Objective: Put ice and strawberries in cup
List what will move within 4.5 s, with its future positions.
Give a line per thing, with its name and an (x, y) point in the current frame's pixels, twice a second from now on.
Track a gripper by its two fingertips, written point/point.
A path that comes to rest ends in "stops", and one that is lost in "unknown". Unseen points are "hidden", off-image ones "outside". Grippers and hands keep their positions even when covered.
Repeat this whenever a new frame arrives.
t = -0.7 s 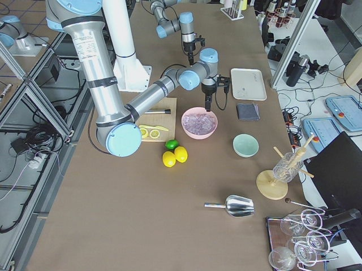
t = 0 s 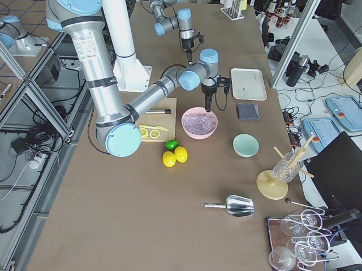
robot's left gripper: (189, 63)/(190, 67) (204, 48)/(202, 53) (214, 38)/(211, 44) (217, 29)/(215, 35) (217, 7)/(214, 14) outside/(205, 4) outside/(202, 3) stops
robot's right gripper: (210, 100)/(208, 112) (213, 103)/(212, 115) (219, 122)/(219, 136) (218, 158)/(220, 176) (210, 188)/(212, 209) (208, 192)/(209, 214) (214, 187)/(215, 209) (220, 179)/(221, 200) (220, 178)/(221, 198) (220, 177)/(221, 197)

